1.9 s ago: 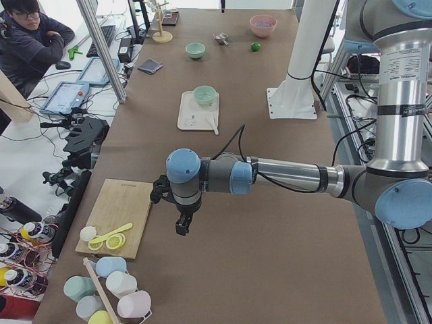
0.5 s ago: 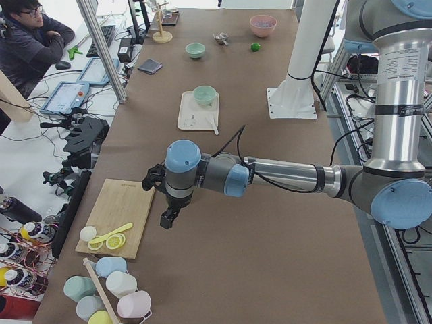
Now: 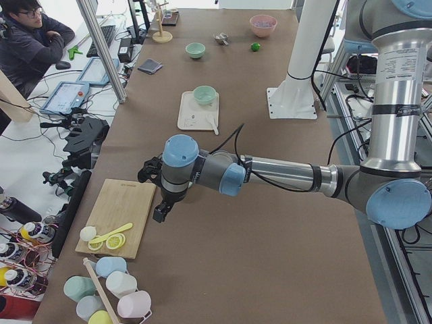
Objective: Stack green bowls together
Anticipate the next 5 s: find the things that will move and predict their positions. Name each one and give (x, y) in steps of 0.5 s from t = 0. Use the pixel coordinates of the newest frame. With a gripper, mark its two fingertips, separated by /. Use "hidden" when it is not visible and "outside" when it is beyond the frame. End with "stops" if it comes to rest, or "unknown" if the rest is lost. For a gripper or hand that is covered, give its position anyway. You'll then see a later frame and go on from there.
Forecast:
green bowl: hidden (180, 179) (180, 179) (180, 179) (180, 179) (179, 179) (179, 173) (180, 166) (183, 151) (190, 121) (197, 96)
robot's left gripper: (160, 216)/(175, 197) (155, 203)/(166, 183) (163, 192)/(168, 173) (169, 190)/(172, 173) (173, 193)/(176, 179) (175, 194)/(177, 186) (177, 193)/(178, 191) (178, 188)/(178, 187) (177, 162)/(177, 161) (184, 126)/(184, 125) (197, 103)/(197, 102)

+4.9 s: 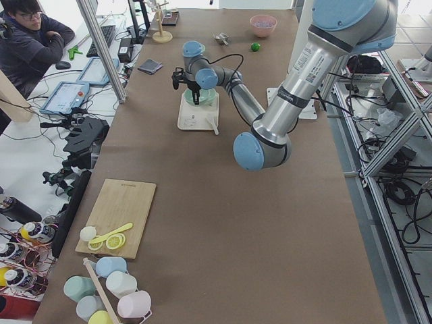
green bowl: (196, 97) (200, 95) (203, 93) stops
robot's left gripper: (196, 106)/(196, 105) (201, 94)/(201, 94) (205, 96)/(205, 95) (207, 98)/(207, 98) (205, 99)/(205, 99) (203, 101)/(203, 97) (197, 105)/(197, 93) (182, 132)/(187, 118) (168, 170)/(176, 153) (175, 186)/(182, 168) (175, 187)/(182, 169)
robot's right gripper: (209, 4)/outside (209, 4)/outside (209, 4)/outside (210, 5)/outside (210, 5)/outside (210, 5)/outside (207, 5)/outside (199, 13)/(201, 8) (195, 27)/(198, 21) (195, 36)/(198, 30) (193, 42)/(195, 38)

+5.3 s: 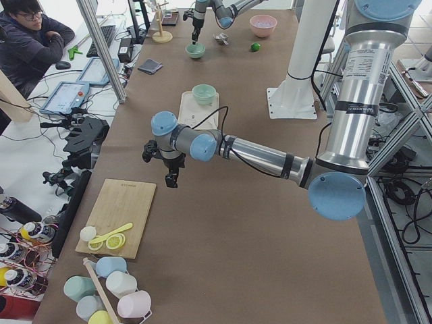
green bowl: (195, 51) (195, 51) (195, 51) (196, 51) (193, 51) (193, 58) (198, 67) (203, 76) (204, 79) (204, 83) (204, 84)
robot's right gripper: (192, 44)/(195, 41) (194, 44)/(195, 42) (196, 45)/(197, 43) (197, 45)/(197, 45) (194, 45)/(195, 45) (194, 51)/(194, 51) (200, 62)/(200, 62) (207, 72)/(207, 72) (207, 77)/(208, 76) stops

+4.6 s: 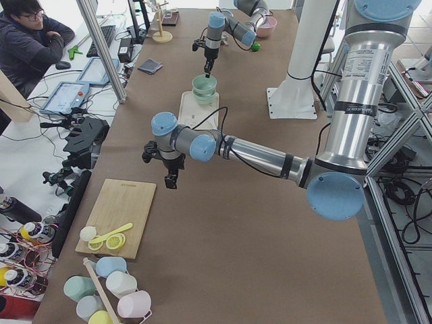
robot's left gripper: (175, 188)/(182, 170) (175, 188)/(182, 170) (175, 188)/(182, 170) (175, 188)/(182, 171) (175, 189)/(182, 171) (175, 189)/(182, 171) (182, 196)/(187, 178) (184, 201)/(189, 182) (189, 221)/(196, 200) (197, 226)/(203, 203) (198, 223)/(204, 200)
robot's right gripper: (206, 78)/(206, 77) (206, 78)/(206, 78) (204, 81)/(205, 80) (205, 83)/(205, 82) (205, 84)/(206, 82) (199, 78)/(203, 72) (188, 57)/(192, 51) (188, 35)/(189, 28) (198, 14)/(198, 8) (211, 3)/outside (220, 3)/outside

